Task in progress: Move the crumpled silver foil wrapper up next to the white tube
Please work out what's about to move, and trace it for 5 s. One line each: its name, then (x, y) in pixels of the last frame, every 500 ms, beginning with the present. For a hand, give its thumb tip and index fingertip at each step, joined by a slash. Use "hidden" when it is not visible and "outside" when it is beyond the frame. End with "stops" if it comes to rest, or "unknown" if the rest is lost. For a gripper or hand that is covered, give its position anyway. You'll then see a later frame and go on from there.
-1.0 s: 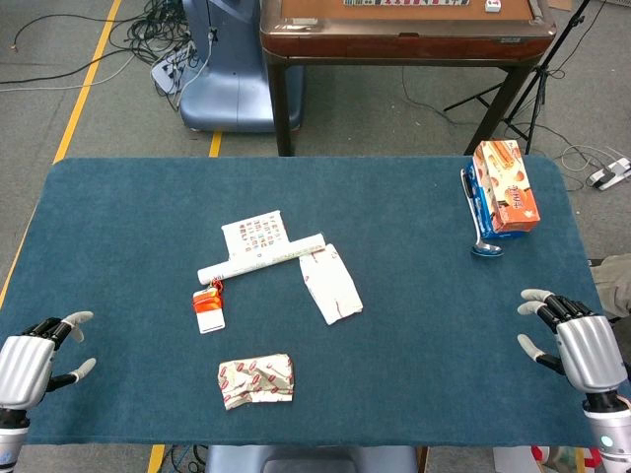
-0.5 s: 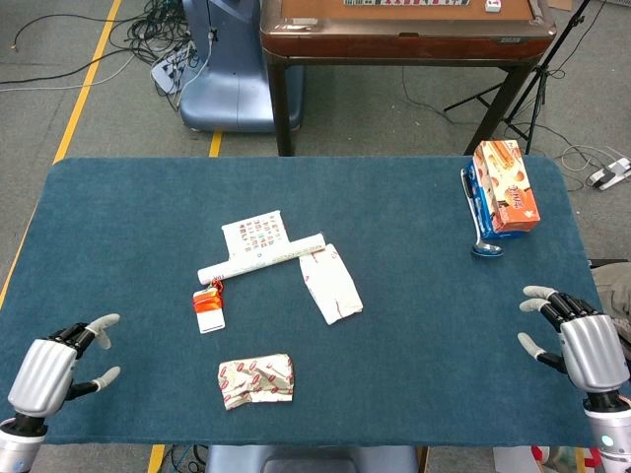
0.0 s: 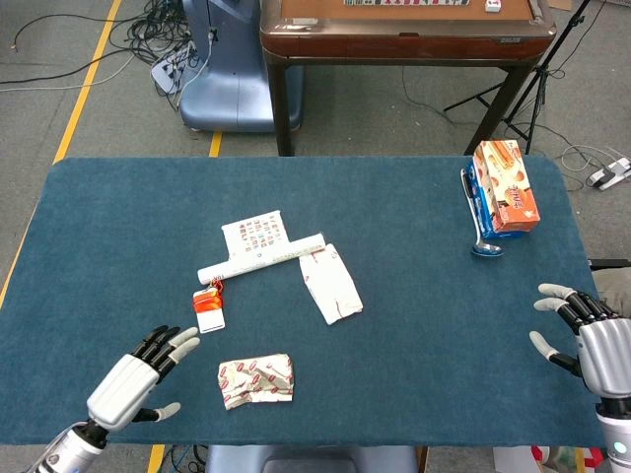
crumpled silver foil wrapper: (256, 380) (256, 380) (256, 380) (256, 380) (259, 373) (270, 363) (280, 356) (280, 353) (279, 342) (277, 334) (277, 334)
left robot hand: (178, 405)/(198, 341) (227, 407)/(253, 349) (241, 395)/(272, 341) (244, 386)/(278, 334) (246, 372)/(281, 322) (258, 363)/(294, 311) (267, 350)/(302, 299) (269, 337)/(302, 284) (270, 324)/(301, 268) (271, 316)/(300, 260) (283, 340)/(310, 285)
right robot hand: (531, 333)/(535, 305) (544, 331)/(550, 304) (555, 328)/(563, 300) (564, 324)/(575, 297) (576, 321)/(587, 296) (585, 321)/(597, 296) (595, 321)/(610, 296) (598, 321)/(614, 295) stops

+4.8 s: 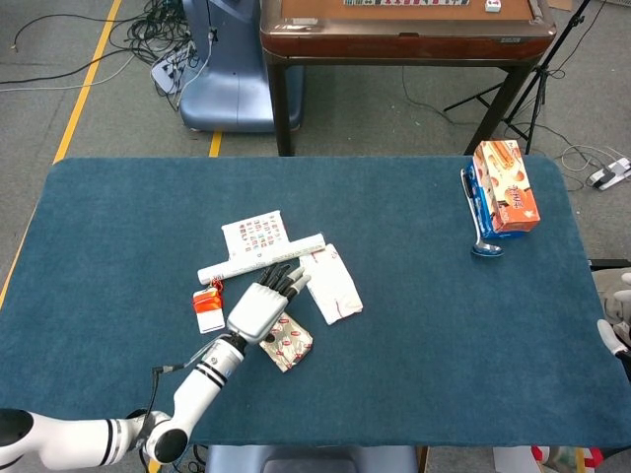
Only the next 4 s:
crumpled silver foil wrapper: (277, 334) (277, 334) (277, 334) (273, 325) (267, 313) (262, 305) stops
left robot hand: (281, 331)/(309, 278) (286, 353)/(313, 295) (287, 360)/(317, 304) (283, 349)/(309, 293) (277, 338)/(299, 282) (265, 333)/(284, 275) (232, 338)/(252, 278) (163, 344)/(171, 278) (98, 353)/(90, 291)
right robot hand: (598, 321)/(615, 296) (604, 325)/(619, 299) (611, 327)/(628, 301) (613, 327)/(629, 301) (613, 326)/(629, 301) (609, 326)/(625, 300) (598, 325)/(611, 299) (575, 325)/(584, 299) (560, 325)/(566, 299)

